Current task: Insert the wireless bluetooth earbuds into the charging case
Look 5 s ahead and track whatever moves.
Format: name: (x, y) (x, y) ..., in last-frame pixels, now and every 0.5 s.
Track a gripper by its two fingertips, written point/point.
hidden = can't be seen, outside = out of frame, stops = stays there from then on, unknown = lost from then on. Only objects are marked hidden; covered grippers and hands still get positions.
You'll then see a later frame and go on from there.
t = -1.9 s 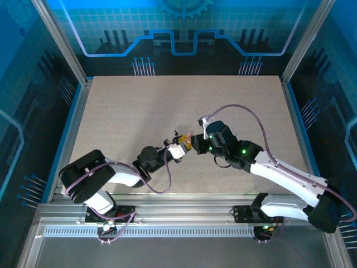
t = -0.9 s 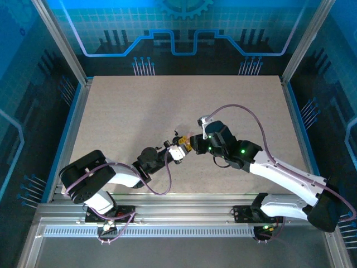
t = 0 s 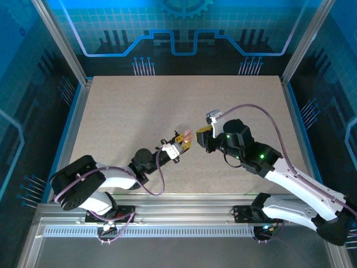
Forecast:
pink charging case: (188, 136) (183, 134) (179, 134) (176, 137) stops
robot's left gripper: (188, 137)/(190, 140) (186, 137)/(188, 140) (179, 136)/(181, 139) (176, 138)/(179, 141) (173, 139)/(176, 142) stops
robot's right gripper: (197, 132)/(201, 131) (196, 129)/(199, 126) (205, 136)/(209, 135) (208, 134)/(213, 132) (206, 140)/(211, 138) (209, 146)/(215, 144) (211, 149)/(217, 148) (210, 149)/(216, 147) (210, 142)/(215, 140) (210, 144)/(215, 142) (211, 147)/(215, 144)

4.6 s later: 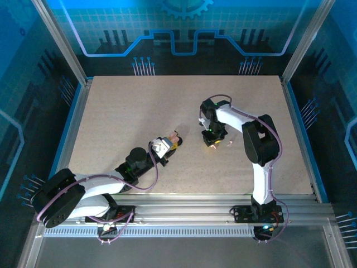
pink charging case: (174, 138) (175, 138) (176, 138) (180, 136) (186, 133) (189, 131) (189, 129) stops
pink earbud: (214, 146) (214, 145) (215, 144) (215, 143) hidden hidden (192, 127) (192, 127) (191, 128) stops
robot's left gripper: (173, 140)/(176, 142) (173, 140)/(176, 142) (173, 140)/(176, 143) (179, 139)/(181, 142) (185, 134)/(188, 137) (189, 132)/(192, 135) (190, 130)/(192, 133) stops
robot's right gripper: (210, 145)/(215, 143) (211, 147)/(215, 144) (211, 146)/(214, 145) (209, 133)/(212, 132) (200, 123)/(203, 123) (196, 119)/(199, 118) (193, 124)/(195, 124) (194, 125)/(196, 125) (191, 126)/(194, 125) (190, 126)/(192, 125) (189, 127)/(191, 126)

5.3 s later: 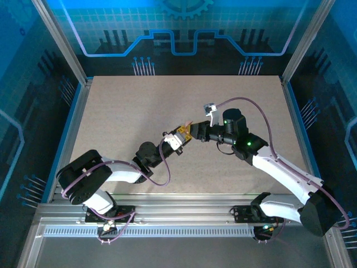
pink charging case: (189, 128) (187, 128) (185, 131) (182, 134) (181, 134) (181, 134) (181, 134) (182, 134) (186, 132) (189, 131) (190, 131)
pink earbud: (189, 130) (187, 130) (184, 133) (182, 136) (181, 136) (181, 136) (181, 136) (182, 136) (186, 134) (189, 133) (190, 132)
pink earbud: (230, 143) (230, 143) (230, 143) (230, 143) (230, 143) (230, 143) (230, 143) (230, 143) (219, 137) (206, 132) (197, 130)
robot's left gripper: (189, 128)/(192, 131) (189, 128)/(191, 131) (185, 133)/(188, 136) (182, 136)/(185, 138) (181, 135)/(183, 138) (181, 135)/(183, 138) (181, 135)/(183, 138) (181, 136)/(184, 138) (186, 133)/(188, 136) (189, 134)/(191, 137) (190, 132)/(192, 135)
robot's right gripper: (188, 127)/(192, 126) (196, 125)/(201, 124) (216, 127)/(222, 128) (231, 137)/(236, 139) (230, 140)/(235, 142) (230, 141)/(235, 143) (230, 142)/(234, 143) (230, 142)/(233, 143) (222, 134)/(225, 134) (207, 125)/(209, 125) (198, 126)/(200, 125)

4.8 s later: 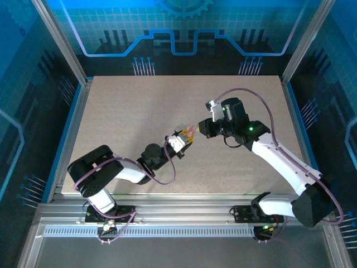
pink earbud: (197, 130) (195, 129) (195, 128) (194, 128) (193, 127) (192, 126) (192, 126) stops
robot's right gripper: (199, 126)/(201, 125) (197, 126)/(199, 125) (197, 125)/(199, 124) (195, 125)/(197, 124) (194, 126)/(197, 125) (193, 127)/(196, 125) (193, 128)/(196, 126) (192, 130)/(196, 128) (193, 127)/(197, 125) (195, 124)/(200, 122) (193, 124)/(197, 123)

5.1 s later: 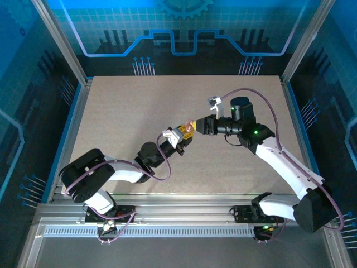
pink charging case: (189, 126) (189, 126) (189, 126) (189, 126) (189, 127) (189, 130) (190, 136) (189, 139) (189, 141) stops
pink earbud: (189, 128) (189, 128) (189, 128) (189, 128) (188, 129) (187, 133) (187, 139) (187, 142) (187, 143) hidden hidden
pink earbud: (191, 123) (191, 125) (191, 126) (191, 126) (191, 127) (192, 131) (192, 137) (192, 141) (192, 142) hidden hidden
robot's left gripper: (190, 128)/(192, 130) (190, 128)/(193, 130) (190, 128)/(192, 130) (190, 128)/(192, 130) (189, 128)/(192, 130) (189, 132)/(191, 135) (190, 139)/(192, 143) (190, 141)/(192, 145) stops
robot's right gripper: (193, 123)/(197, 122) (192, 122)/(196, 121) (191, 122)/(195, 121) (192, 123)/(195, 122) (194, 125)/(198, 123) (207, 121)/(213, 116) (206, 138)/(209, 125) (197, 148)/(195, 132) (198, 150)/(196, 137) (200, 145)/(199, 133) (195, 145)/(193, 137)

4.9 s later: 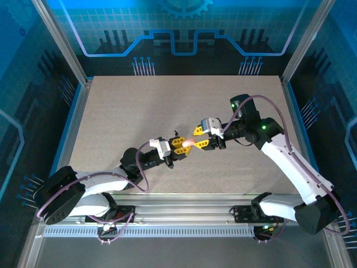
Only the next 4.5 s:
pink charging case: (189, 142) (189, 142) (199, 132) (213, 135) (222, 135) (227, 135) (229, 135) (229, 135) hidden hidden
robot's left gripper: (190, 142)/(191, 146) (189, 142)/(191, 146) (183, 136)/(189, 147) (175, 137)/(183, 145) (174, 137)/(182, 145) (173, 135)/(181, 142) (165, 132)/(174, 137) (144, 127)/(154, 127) (132, 146)/(142, 141) (128, 151)/(136, 145)
robot's right gripper: (195, 144)/(194, 136) (194, 143)/(193, 140) (204, 131)/(204, 129) (215, 131)/(216, 130) (226, 132)/(227, 132) (228, 134)/(231, 133) (231, 128)/(236, 127) (204, 125)/(213, 123) (181, 137)/(193, 136) (175, 140)/(187, 137)

